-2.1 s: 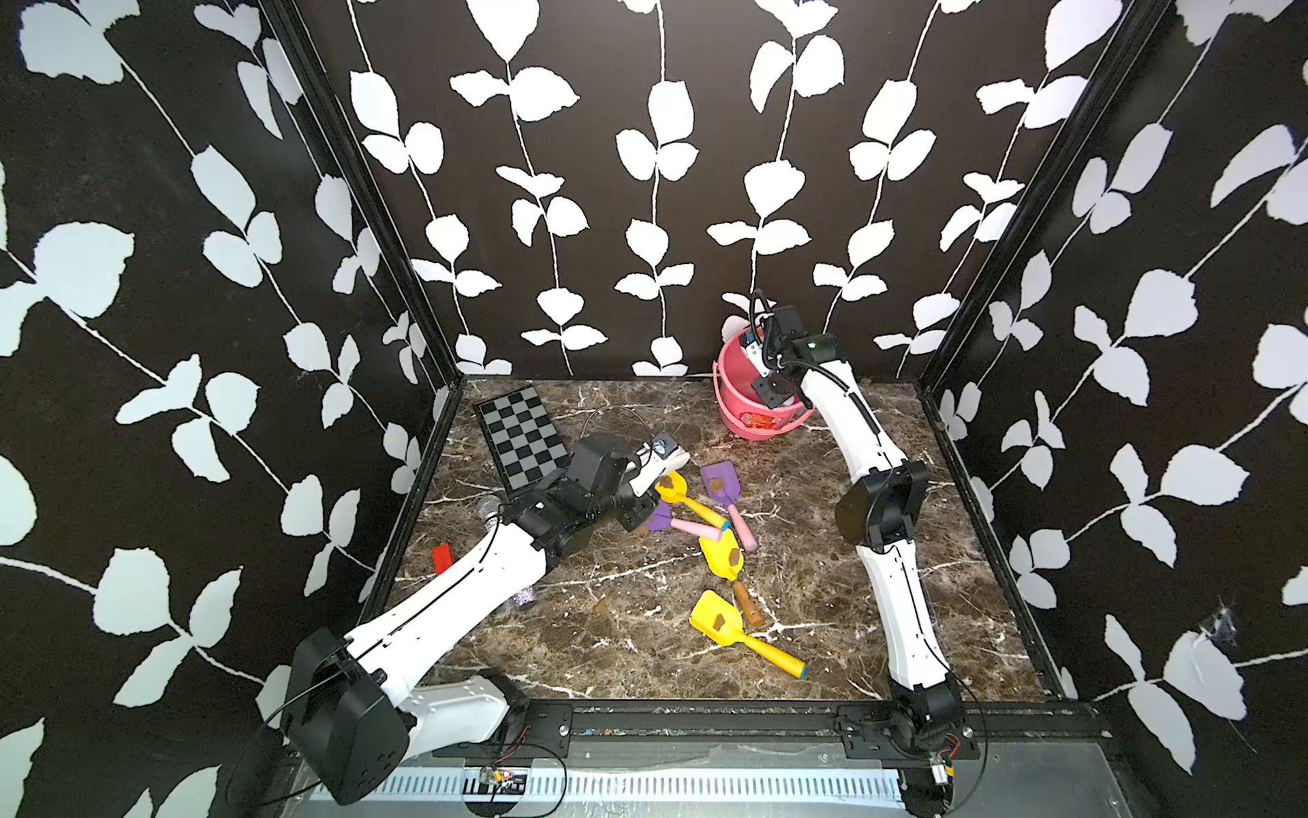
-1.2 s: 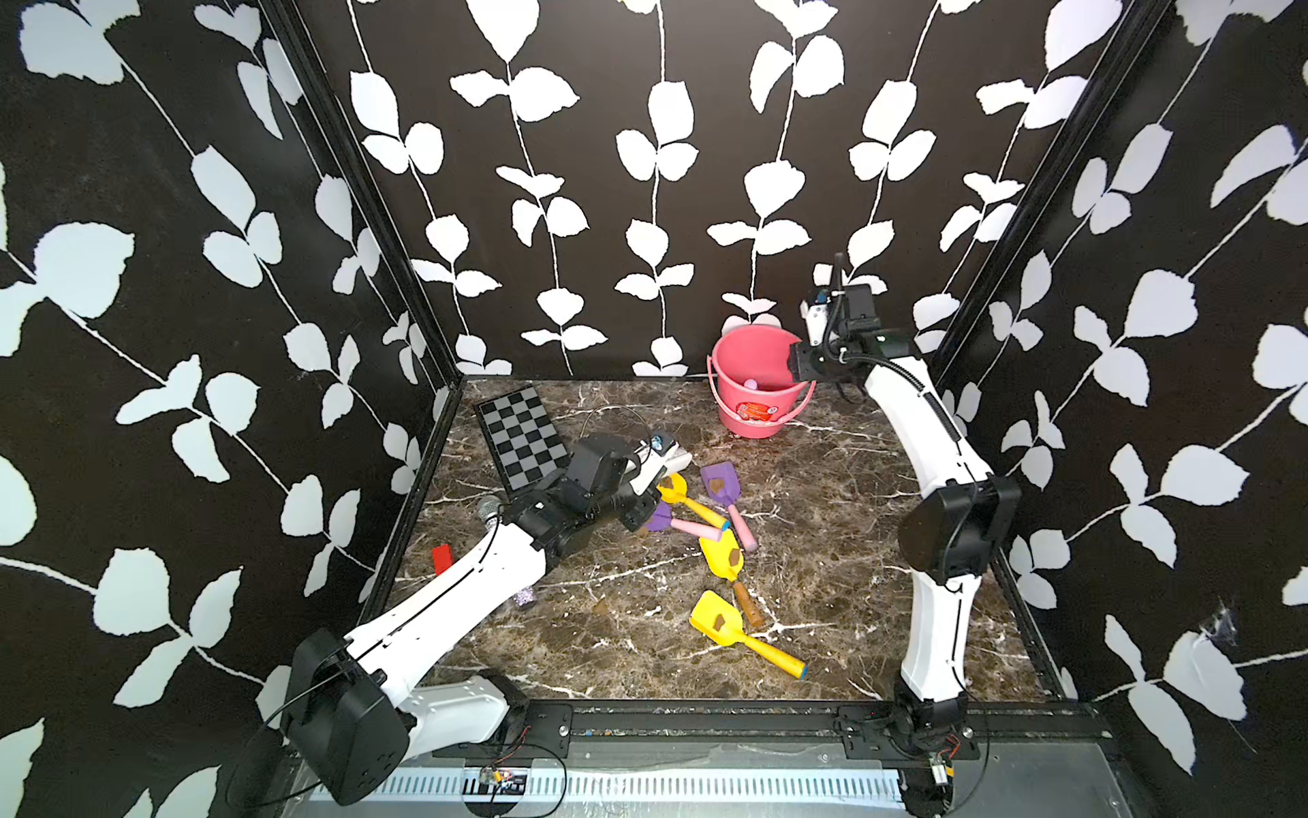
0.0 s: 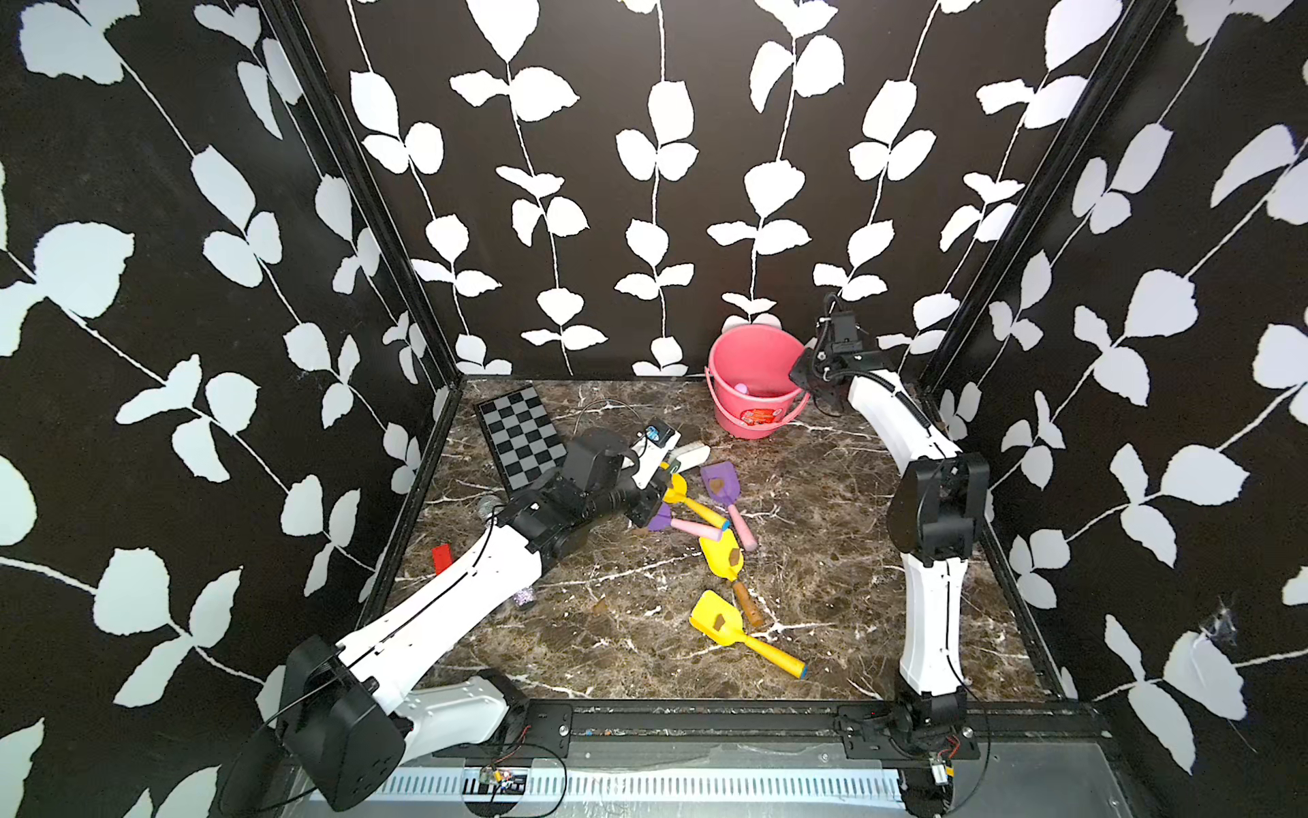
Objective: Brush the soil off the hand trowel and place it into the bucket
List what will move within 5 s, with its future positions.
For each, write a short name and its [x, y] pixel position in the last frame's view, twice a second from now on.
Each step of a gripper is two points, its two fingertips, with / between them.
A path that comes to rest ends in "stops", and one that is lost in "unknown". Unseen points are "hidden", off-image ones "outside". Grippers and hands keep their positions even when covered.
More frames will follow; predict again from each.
pink bucket: [756, 380] [778, 406] [792, 431] stops
white brush: [672, 464] [670, 463] [668, 465] [654, 470] [625, 479] stops
robot's left gripper: [664, 472]/[667, 474] [659, 471]/[663, 474] [659, 472]/[662, 475] [652, 480]/[655, 482] [614, 484]/[618, 486] stops
robot's right gripper: [801, 376]/[804, 378] [829, 391]/[831, 393] [836, 429]/[838, 431] [842, 412]/[866, 426] [776, 500]/[808, 491] [752, 640]/[787, 616] [747, 659]/[778, 636] [746, 670]/[764, 652] [756, 667]/[770, 655] [748, 669]/[757, 661] [746, 665]/[754, 656]

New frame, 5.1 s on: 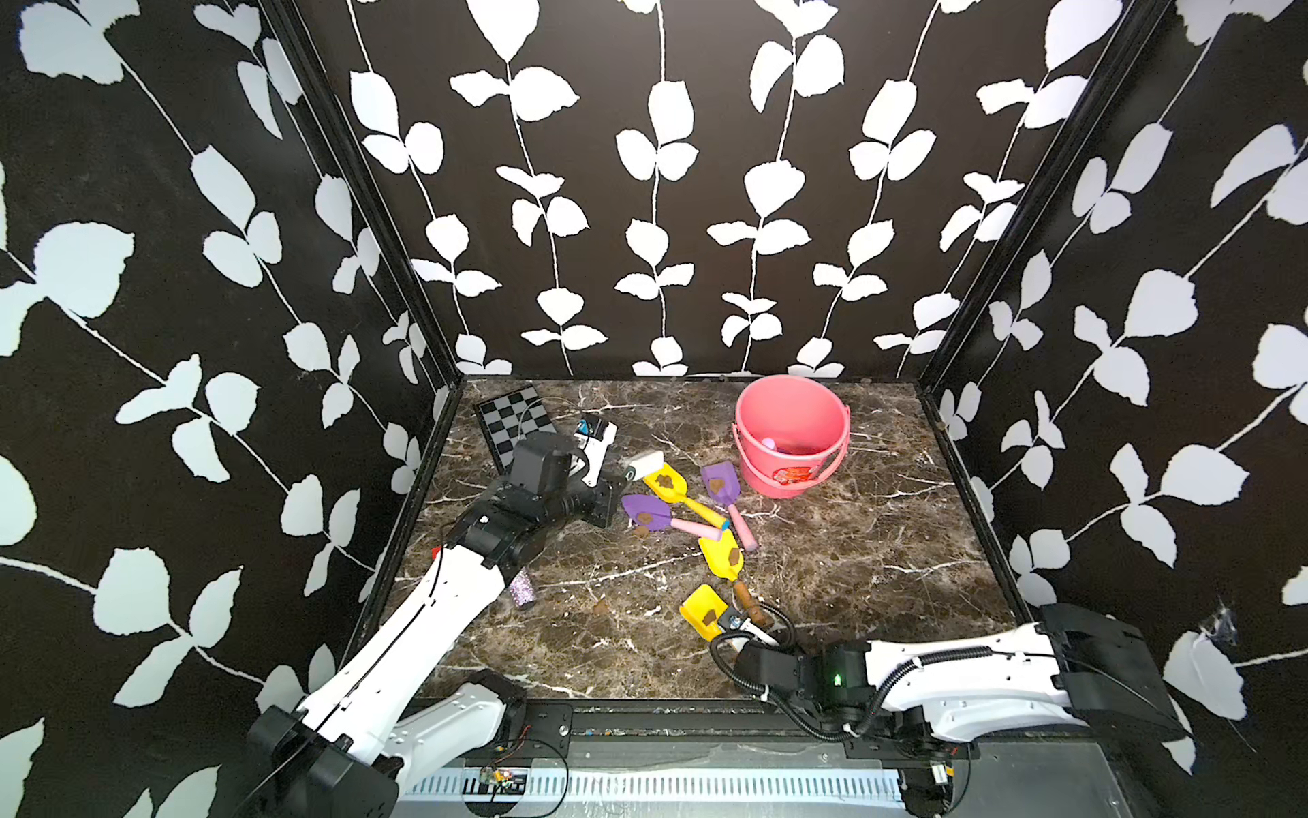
yellow trowel with yellow handle: [728, 632] [711, 577] [710, 562] [706, 550] [698, 536] [692, 529] [689, 523] [686, 524] stops
white brush: [627, 474] [605, 472] [623, 485] [634, 500] [644, 508] [650, 507] [656, 513] [644, 509] [629, 503] [620, 503] [612, 503]
robot's left gripper: [618, 479]/[622, 480] [595, 480]/[599, 480] [608, 501]/[611, 500] [619, 506]/[621, 505] [626, 518]/[628, 517] [638, 511]/[640, 510] [641, 517]/[643, 515] [615, 509]/[616, 507] [615, 525]/[617, 523] [590, 511]/[591, 509] [591, 511]/[592, 509]
robot's right gripper: [743, 659]/[751, 651] [727, 606]/[735, 598] [747, 593]/[755, 585] [736, 561]/[744, 554] [715, 559]/[722, 551] [701, 550]/[708, 542] [703, 542]/[710, 535] [700, 545]/[707, 538] [690, 540]/[697, 533] stops

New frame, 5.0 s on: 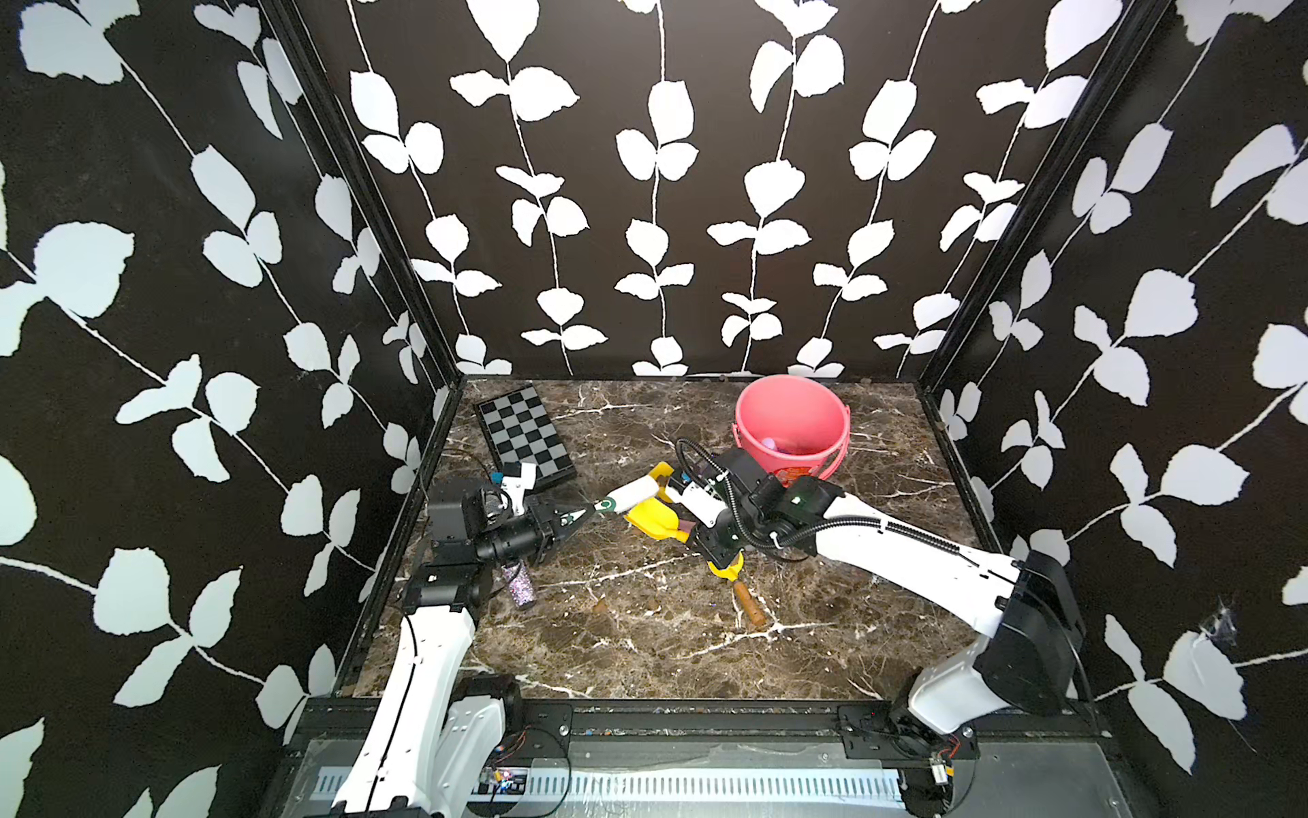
yellow trowel with yellow handle: [676, 528] [679, 526] [682, 525] [685, 524] [697, 567] [710, 612] stops
robot's right gripper: [688, 545]/[695, 538] [686, 535]/[693, 528] [700, 538]/[707, 531] [689, 533]/[696, 527] [698, 528]/[698, 528] [707, 575]/[716, 568] [683, 596]/[709, 568] [667, 590]/[689, 567] [720, 588]/[740, 572] [743, 605]/[750, 598] [750, 630]/[753, 626]

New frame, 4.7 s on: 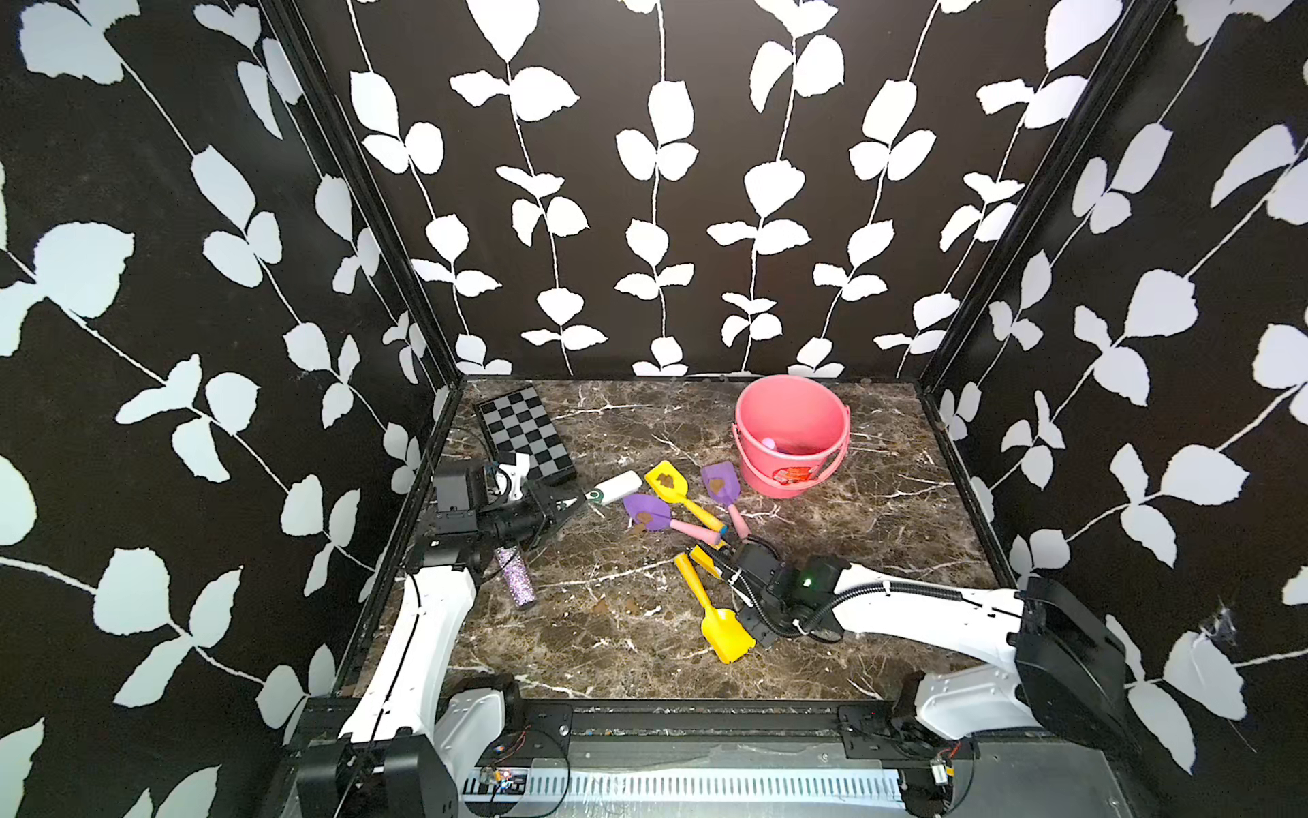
yellow trowel with yellow handle: [715, 613] [717, 622] [706, 618] [713, 620] [711, 620] [713, 615] [715, 611] [717, 530] [715, 528] stops
white brush: [597, 495] [597, 495] [597, 495] [597, 495] [597, 495] [597, 494] [597, 493] [621, 489] [668, 489] [638, 491] [623, 500]
robot's left gripper: [581, 501]/[583, 499] [581, 499]/[583, 497] [581, 500]/[583, 497] [581, 500]/[583, 498] [581, 499]/[583, 497] [581, 498]/[582, 495] [581, 498]/[583, 495] [602, 496]/[603, 495] [647, 494]/[648, 493] [642, 508]/[644, 506] [597, 488]/[599, 486]
robot's right gripper: [751, 614]/[756, 609] [739, 643]/[742, 640] [703, 641]/[713, 630] [720, 636]/[749, 601] [730, 649]/[751, 627] [731, 651]/[745, 639] [741, 647]/[748, 639] [727, 567]/[735, 563] [726, 558]/[734, 555] stops

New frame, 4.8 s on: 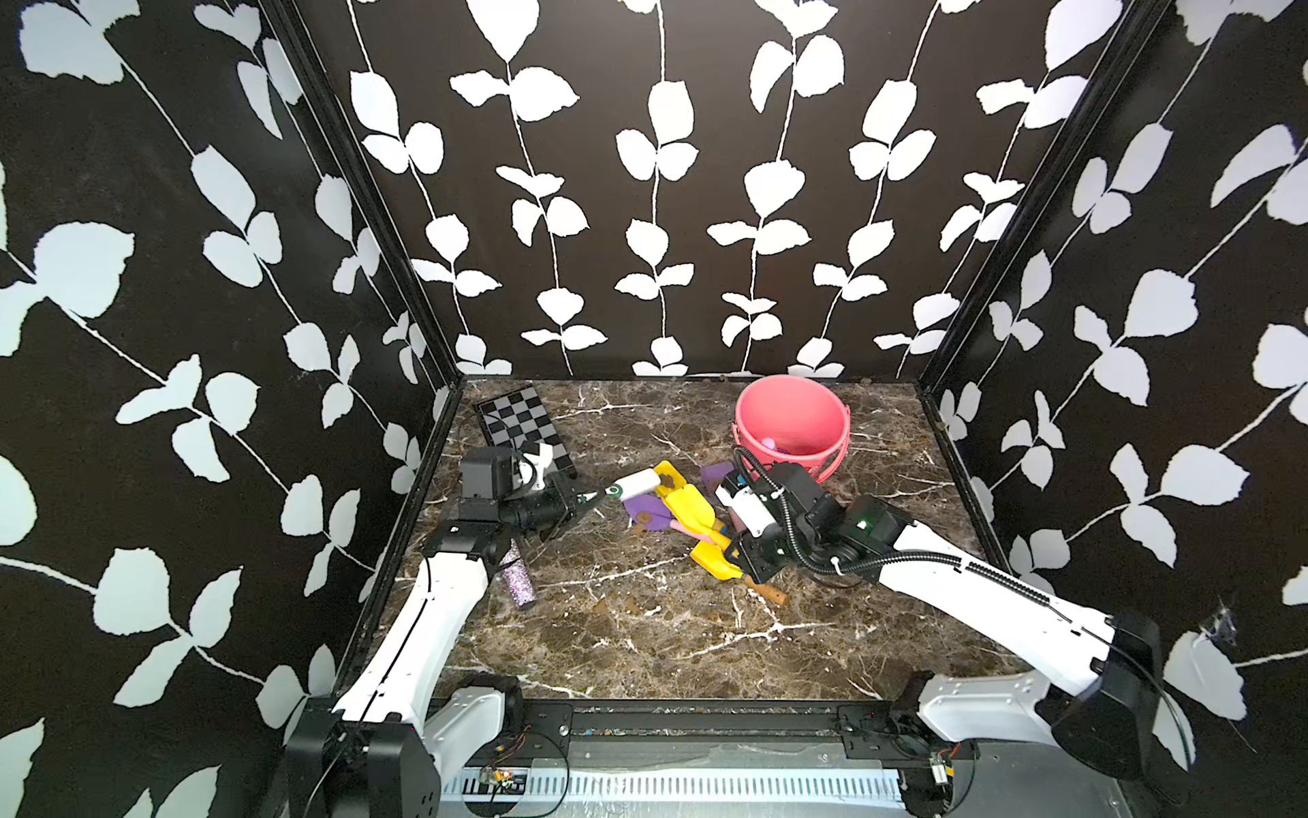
yellow trowel with yellow handle: [709, 528] [714, 506] [689, 517] [673, 520] [673, 519] [676, 529] [682, 536] [688, 538] [689, 544] [736, 478] [784, 422]
white brush: [617, 493] [636, 513] [638, 536] [634, 536] [632, 535] [627, 540] [622, 537] [620, 535] [615, 527] [617, 504] [642, 490]
robot's left gripper: [602, 496]/[603, 494] [615, 500]/[618, 501] [644, 549]/[646, 554] [630, 543]/[631, 547] [606, 538]/[606, 542] [630, 554]/[631, 558] [605, 538]/[605, 543] [626, 553]/[626, 558] [611, 534]/[611, 538] [602, 511]/[603, 515] [643, 494]/[647, 497]
robot's right gripper: [726, 556]/[734, 551] [735, 520]/[743, 519] [696, 536]/[703, 538] [681, 543]/[688, 546] [689, 538]/[695, 541] [687, 551]/[693, 554] [696, 564]/[702, 566] [698, 556]/[705, 559] [705, 566]/[712, 568] [737, 517]/[743, 520] [810, 422]/[820, 422]

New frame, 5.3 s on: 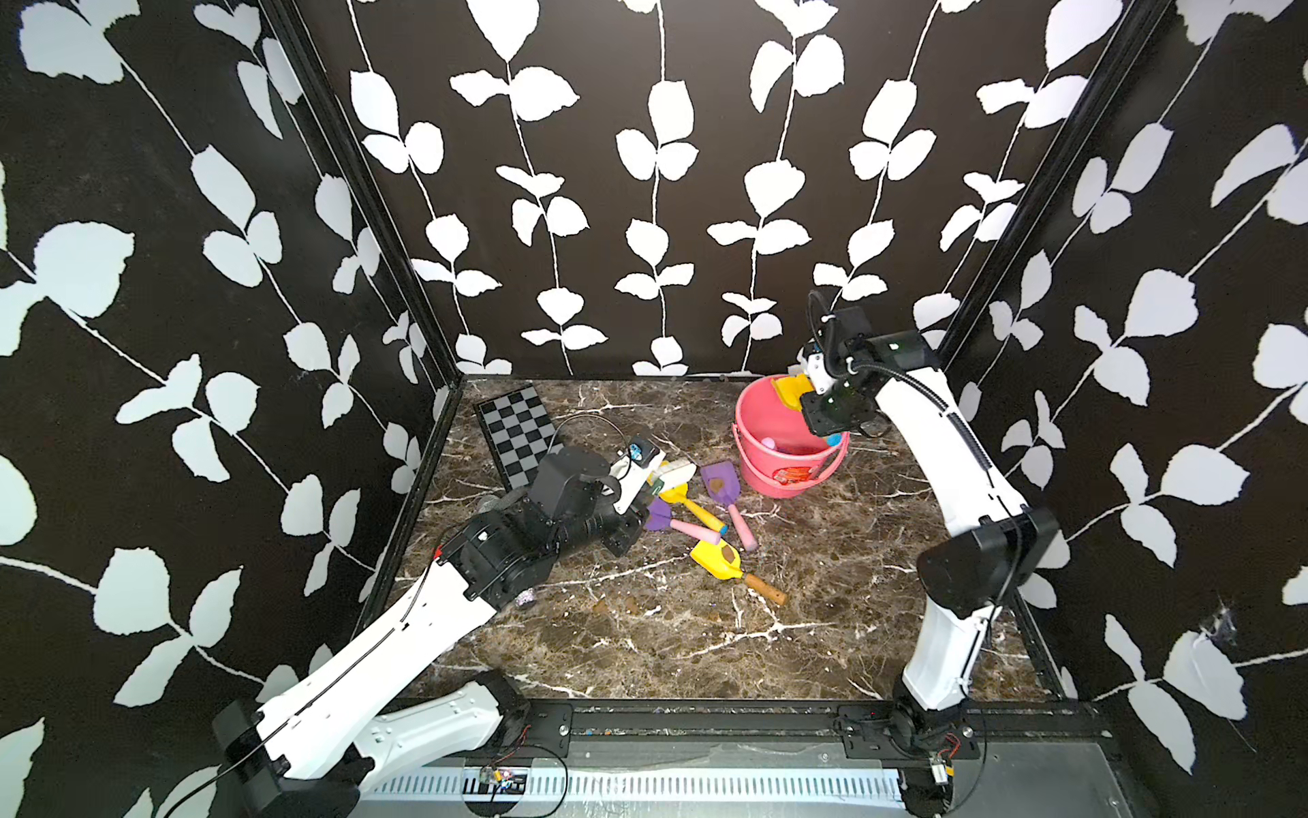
yellow trowel with yellow handle: [805, 405] [799, 419] [797, 434] [794, 444] hidden [793, 452] stops
yellow trowel with wooden handle: [734, 571] [734, 571] [734, 571] [734, 571] [734, 571] [734, 571] [736, 574] [738, 575] [740, 566] [726, 539] [717, 526]
white brush: [658, 485] [656, 485] [654, 483] [630, 483] [596, 484] [601, 488] [605, 487] [605, 487] [616, 489] [642, 500] [662, 507]
robot's left gripper: [645, 492]/[648, 495] [644, 492]/[647, 495] [641, 490]/[645, 493] [635, 486]/[638, 489] [581, 489]/[585, 489] [597, 493]/[601, 493] [599, 489]/[603, 490] [600, 489]/[604, 490] [601, 488]/[605, 489] [631, 493]/[635, 494] [648, 515]/[649, 513]
robot's right gripper: [810, 428]/[819, 426] [804, 436]/[814, 433] [793, 447]/[806, 444] [793, 422]/[813, 418] [765, 512]/[789, 498] [747, 598]/[786, 576] [743, 609]/[763, 596] [747, 602]/[757, 595] [763, 611]/[771, 606] [739, 562]/[747, 557] [722, 555]/[729, 550]

